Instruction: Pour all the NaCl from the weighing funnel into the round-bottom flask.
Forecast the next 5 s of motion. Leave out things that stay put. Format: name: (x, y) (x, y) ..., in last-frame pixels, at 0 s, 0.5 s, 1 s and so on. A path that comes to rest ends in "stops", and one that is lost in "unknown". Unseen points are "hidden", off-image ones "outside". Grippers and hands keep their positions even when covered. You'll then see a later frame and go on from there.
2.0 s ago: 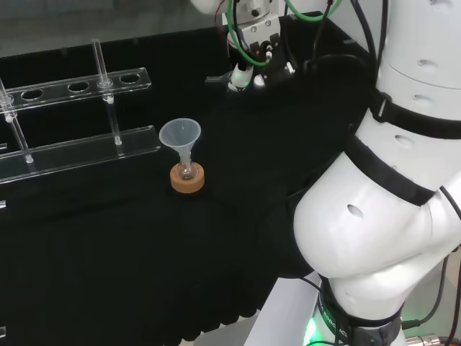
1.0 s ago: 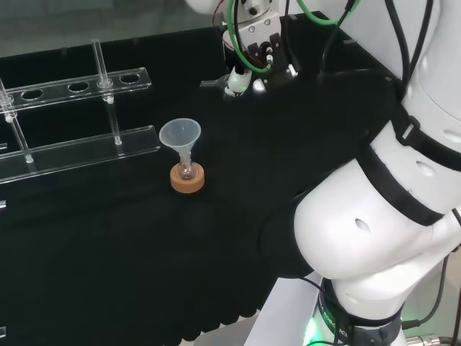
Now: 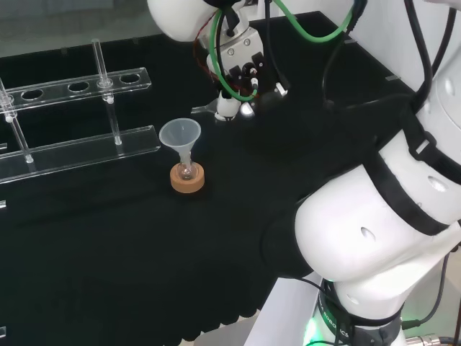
clear glass weighing funnel: (215, 107) (215, 109) (214, 112) (211, 113) (209, 115) (208, 114) (205, 114) (200, 112) (184, 93) (202, 107) (197, 115)
robot's hand: (231, 119) (232, 123) (229, 122) (227, 121) (226, 121) (226, 120) (225, 118) (218, 117) (202, 96) (225, 106) (218, 112)

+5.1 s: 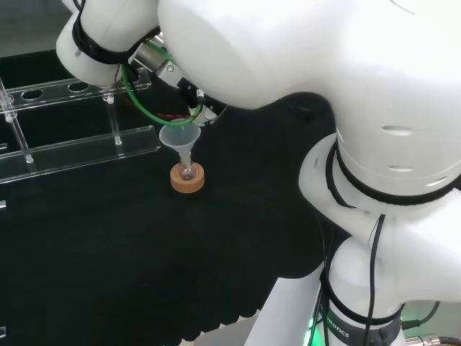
robot's hand: (216, 113) (213, 114) (215, 110) (216, 108) (217, 105) (213, 103) (210, 101) (209, 100) (205, 98) (203, 97) (202, 97)

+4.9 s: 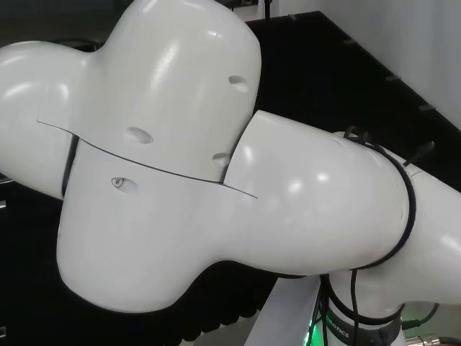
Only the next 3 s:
robot's hand: (202, 97) (201, 98) (200, 97) (203, 96) (205, 94) (213, 83) (225, 72)

